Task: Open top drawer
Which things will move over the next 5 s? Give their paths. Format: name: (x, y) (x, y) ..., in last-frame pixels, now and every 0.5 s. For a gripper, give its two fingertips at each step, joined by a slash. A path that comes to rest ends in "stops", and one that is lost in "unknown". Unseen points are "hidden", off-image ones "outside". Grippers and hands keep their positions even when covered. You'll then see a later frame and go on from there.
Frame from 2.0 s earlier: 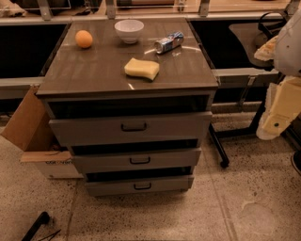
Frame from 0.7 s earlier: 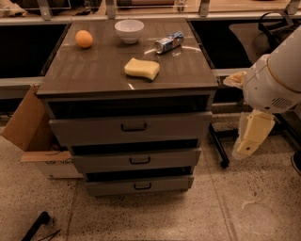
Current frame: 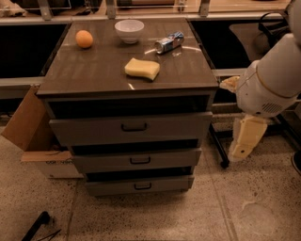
gray top drawer: (131, 120) (131, 120) (131, 120) (131, 120) (131, 120) (131, 120) (131, 120) (131, 120) (131, 120) (131, 120) (131, 126)
robot gripper: (220, 85)/(232, 159) (204, 104)/(217, 170) (195, 111)/(208, 173) (190, 113)/(202, 172) (184, 111)/(195, 167) (178, 109)/(188, 163) (172, 108)/(183, 160) (169, 108)/(180, 158) (168, 109)/(177, 153) (169, 113)/(174, 146) (172, 124)/(176, 143)

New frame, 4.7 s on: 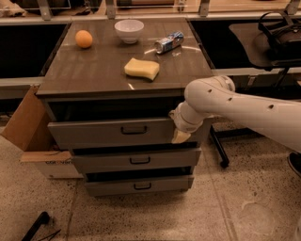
gray top drawer: (131, 121) (131, 129) (131, 132) (131, 133) (131, 133) (131, 133) (131, 133) stops
robot gripper: (169, 114)/(174, 143) (173, 128)/(177, 144) (175, 133)/(178, 145) (175, 132)/(178, 146) (175, 132)/(178, 146) (175, 131)/(179, 151) (174, 121)/(184, 162) (174, 115)/(187, 169) (173, 118)/(189, 170) (174, 126)/(188, 176) (175, 134)/(188, 181)

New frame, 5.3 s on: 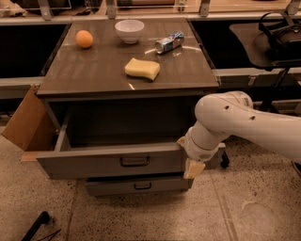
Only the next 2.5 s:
gray top drawer: (131, 140) (131, 149) (131, 153) stops
robot gripper: (177, 142)/(186, 177) (180, 159)/(186, 181) (181, 153)/(192, 191) (180, 140)/(197, 200) (185, 131)/(204, 194) (190, 122)/(211, 188)

